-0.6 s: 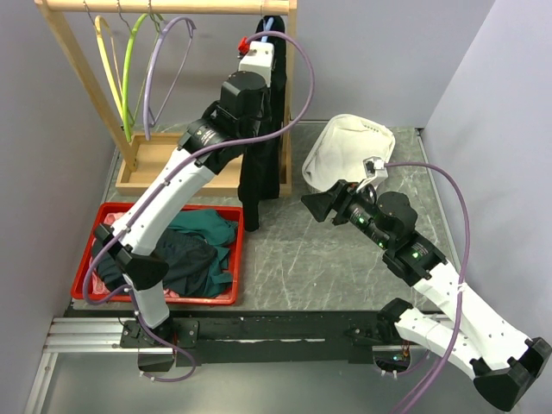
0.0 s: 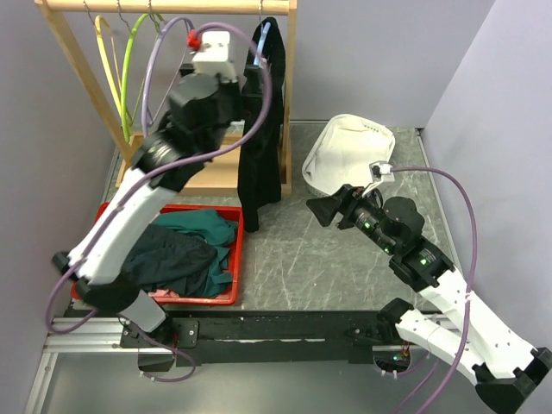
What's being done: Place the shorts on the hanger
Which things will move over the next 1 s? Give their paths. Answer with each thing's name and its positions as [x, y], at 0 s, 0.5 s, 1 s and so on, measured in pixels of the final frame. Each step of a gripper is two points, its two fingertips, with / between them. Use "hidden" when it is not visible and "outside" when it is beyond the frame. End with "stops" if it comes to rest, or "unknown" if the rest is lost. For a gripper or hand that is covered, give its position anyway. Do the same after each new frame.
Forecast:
robot's left gripper: [223, 86]/[263, 88] [267, 180]/[302, 191] [262, 244]/[290, 252]
robot's right gripper: [308, 200]/[328, 199] [326, 208]/[347, 207] [330, 229]/[351, 230]

